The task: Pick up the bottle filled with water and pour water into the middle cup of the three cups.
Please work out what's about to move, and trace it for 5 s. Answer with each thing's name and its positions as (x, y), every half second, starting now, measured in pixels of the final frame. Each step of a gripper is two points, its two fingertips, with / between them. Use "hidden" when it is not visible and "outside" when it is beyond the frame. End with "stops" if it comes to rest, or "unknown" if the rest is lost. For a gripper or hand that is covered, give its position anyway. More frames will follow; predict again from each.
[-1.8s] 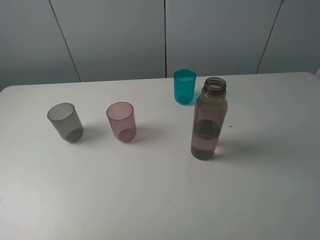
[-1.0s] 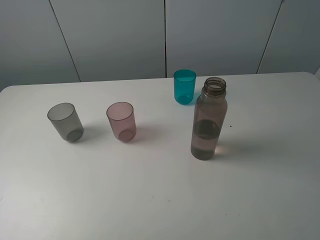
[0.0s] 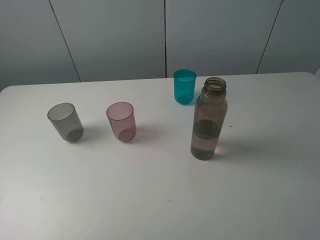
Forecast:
black robot gripper: outside outside outside outside (309, 92)/(308, 82) (267, 119)/(267, 113) (240, 140)/(241, 136) (218, 158)/(221, 155) (220, 149)/(238, 144) (213, 153)/(239, 148) (204, 147)/(232, 138)

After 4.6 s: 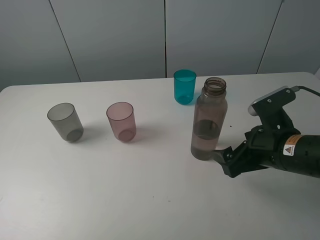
translucent brown bottle: (209, 120) (209, 120) (209, 120) (209, 120) (209, 120) (209, 120) (208, 120) (207, 120) (206, 120) (208, 101) (204, 67)
black robot gripper: (211, 154)/(238, 149) (203, 147)/(232, 137) (195, 139)/(225, 126) (187, 133)/(218, 116) (185, 131)/(216, 115) (182, 129)/(213, 114) (180, 127)/(211, 113) (182, 126)/(209, 113) (183, 125)/(208, 113) (185, 107)/(209, 96) (181, 74)/(206, 66)

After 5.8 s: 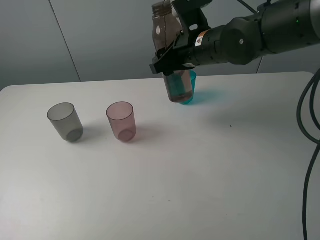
translucent brown bottle: (172, 53) (155, 47) (154, 48) (149, 51) (143, 48) (143, 46) (145, 50) (147, 56) (148, 57) (147, 56) (147, 59)
black robot gripper: (151, 67)/(173, 53) (139, 66)/(158, 47) (142, 66)/(159, 44) (139, 68)/(156, 44) (134, 67)/(152, 40) (138, 64)/(152, 34) (144, 68)/(152, 34) (149, 74)/(153, 38) (152, 76)/(151, 39) (153, 76)/(148, 38) (153, 79)/(146, 41)

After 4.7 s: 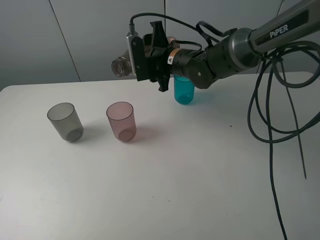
translucent brown bottle: (147, 56) (147, 61) (147, 64) (147, 66) (147, 68) (147, 69) (147, 68) (147, 65) (147, 61) (147, 57) (144, 57)
black robot gripper: (153, 76)/(147, 38) (154, 81)/(145, 43) (154, 85)/(144, 47) (155, 86)/(143, 50) (155, 88)/(143, 53) (156, 88)/(142, 54) (158, 86)/(138, 54) (158, 82)/(136, 51) (159, 78)/(135, 48) (159, 74)/(135, 45) (157, 71)/(129, 46)

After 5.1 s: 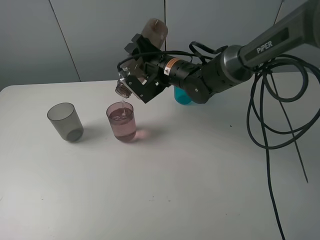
translucent brown bottle: (143, 56) (140, 57) (171, 43) (201, 29) (230, 42) (244, 61) (240, 69) (235, 76) stops
black robot gripper: (157, 71)/(129, 47) (155, 71)/(126, 48) (172, 61)/(166, 39) (190, 51)/(206, 29) (211, 61)/(231, 45) (222, 75)/(239, 64) (218, 80)/(235, 70) (215, 85)/(232, 76) (230, 91)/(245, 83) (240, 94)/(254, 88) outside

